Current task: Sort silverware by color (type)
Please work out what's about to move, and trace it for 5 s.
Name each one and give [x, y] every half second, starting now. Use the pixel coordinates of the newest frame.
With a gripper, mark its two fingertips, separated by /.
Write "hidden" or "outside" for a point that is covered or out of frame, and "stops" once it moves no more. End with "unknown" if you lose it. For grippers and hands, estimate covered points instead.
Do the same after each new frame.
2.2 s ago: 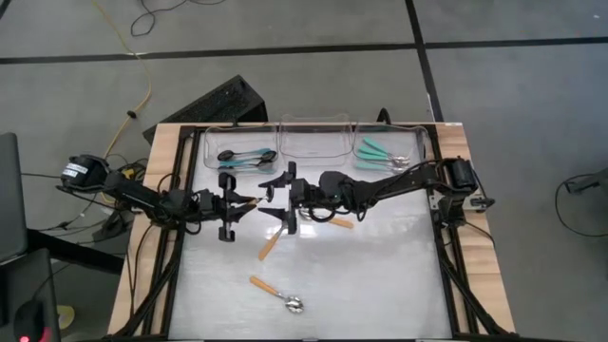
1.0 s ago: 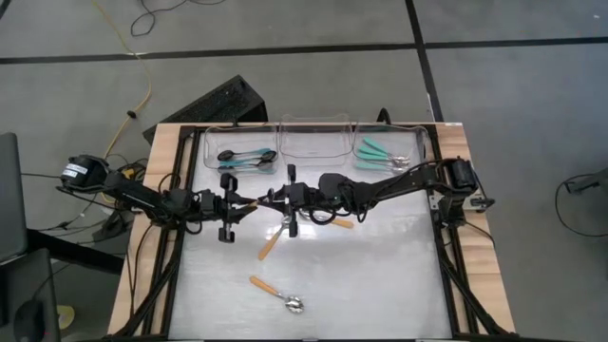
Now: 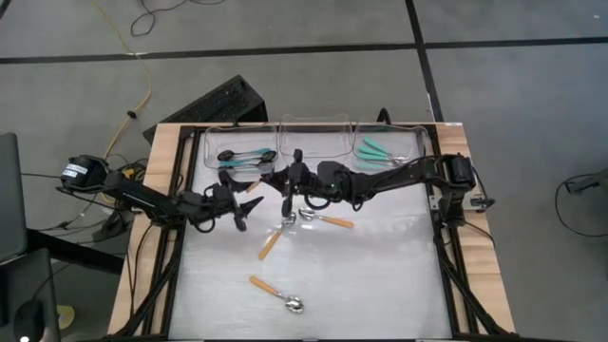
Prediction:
wooden-handled spoon: [263, 181] hidden hidden hidden hidden hidden hidden hidden [315, 168] stops
robot's right gripper: [263, 170]/[264, 168] [270, 159]/[271, 156] [294, 139]/[296, 138] [306, 133]/[308, 131] [312, 128]/[314, 126] [312, 137]/[314, 135] [313, 148]/[314, 146] [311, 156]/[312, 152] [308, 158]/[310, 149] [298, 142]/[301, 131] [355, 157]/[360, 146]

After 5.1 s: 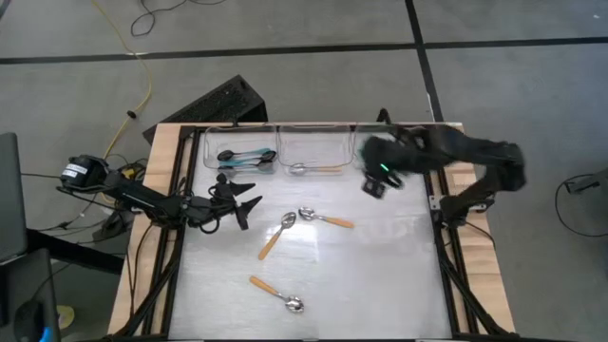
robot's left gripper: [256, 185]/[262, 196] [258, 189]/[263, 200] [262, 197]/[265, 209] [261, 194]/[265, 205] [260, 193]/[265, 205] [262, 196]/[265, 208] stops
robot's right gripper: [366, 166]/[371, 155] [349, 231]/[352, 220] [321, 247]/[327, 230] [311, 231]/[319, 214] [306, 228]/[311, 209] [327, 213]/[333, 195] [332, 217]/[338, 199] [320, 221]/[326, 203] [319, 221]/[325, 204] [320, 228]/[325, 212] [323, 221]/[329, 210]

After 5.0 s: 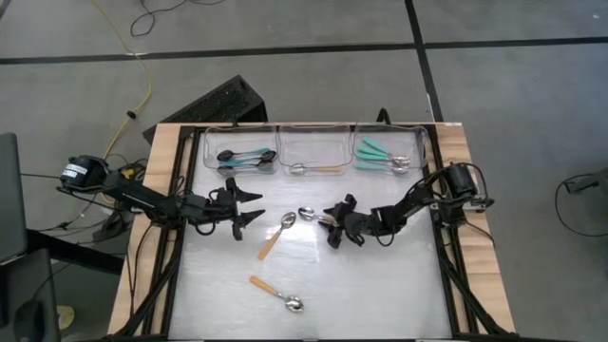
wooden-handled spoon: [326, 219] [327, 215] [327, 216] [326, 206] [318, 187] [317, 159] [317, 148] stops
robot's right gripper: [323, 221]/[329, 210] [325, 217]/[327, 213] [322, 215]/[323, 211] [320, 206]/[321, 202] [312, 186]/[314, 182] [312, 153]/[315, 149] [312, 146]/[314, 141] [306, 144]/[308, 140] [307, 146]/[308, 142] stops

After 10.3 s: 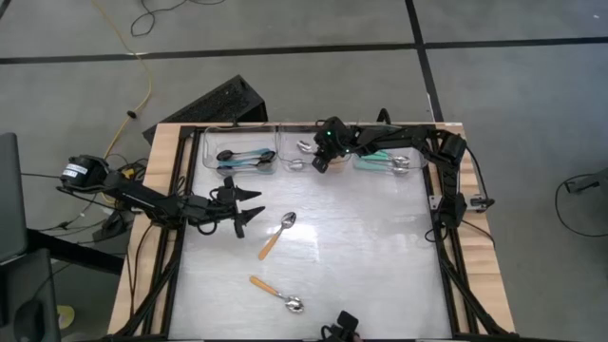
robot's right gripper: [314, 155]/[318, 148] [308, 143]/[315, 132] [292, 180]/[293, 164] [281, 224]/[277, 208] [277, 238]/[271, 223] [282, 243]/[275, 229] [281, 240]/[273, 227] stops

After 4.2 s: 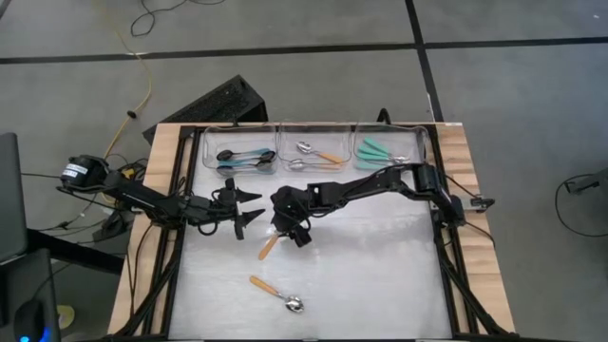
wooden-handled spoon: [277, 236] [277, 236] [277, 236] [277, 236] [277, 235] [277, 233] [277, 231] [277, 231] [276, 230] [286, 219] [303, 207]
robot's right gripper: [278, 236]/[271, 222] [279, 237]/[271, 223] [277, 237]/[270, 223] [277, 236]/[270, 222] [279, 240]/[272, 226] [281, 235]/[275, 223] [280, 230]/[278, 227] [278, 231]/[277, 228] [279, 230]/[277, 227] [289, 214]/[288, 210] [303, 210]/[302, 207]

